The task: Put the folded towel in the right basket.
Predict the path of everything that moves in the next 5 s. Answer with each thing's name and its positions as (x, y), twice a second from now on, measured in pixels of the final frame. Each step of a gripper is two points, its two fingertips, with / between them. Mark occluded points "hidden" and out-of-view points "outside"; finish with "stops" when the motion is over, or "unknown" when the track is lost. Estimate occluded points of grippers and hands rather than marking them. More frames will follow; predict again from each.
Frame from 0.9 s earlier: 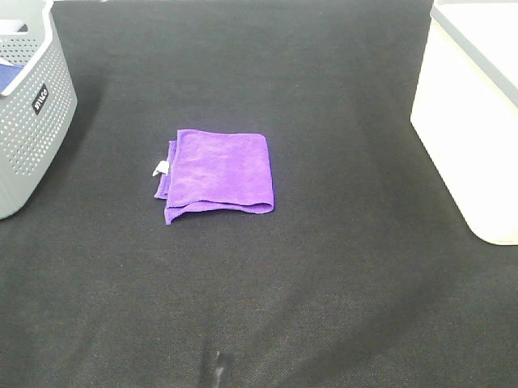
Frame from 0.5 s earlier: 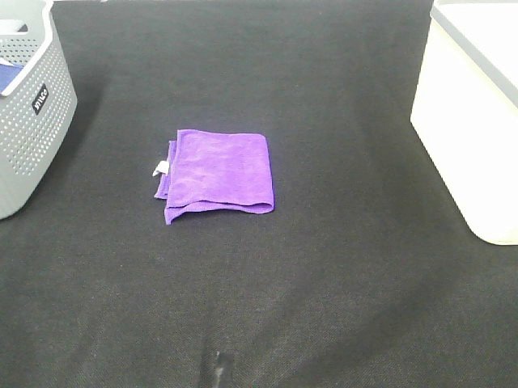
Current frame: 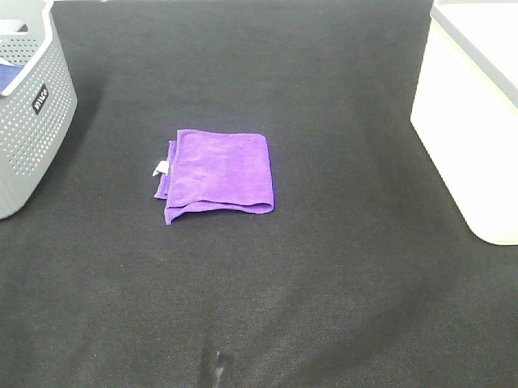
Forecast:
black robot gripper: outside outside outside outside outside outside outside (376, 60)/(460, 81) (248, 96)/(307, 121) (247, 142)/(297, 167) (213, 147)/(263, 169)

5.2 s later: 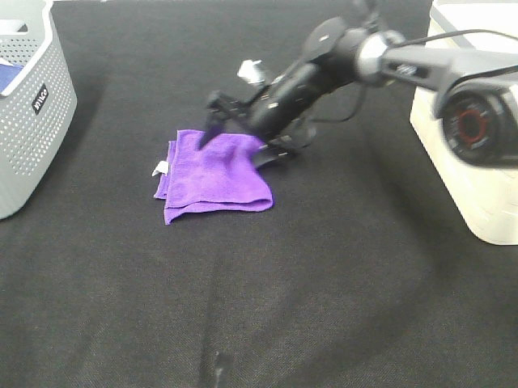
black robot gripper: (199, 148)/(249, 168) (209, 171)/(217, 172) outside outside outside outside outside outside outside outside outside

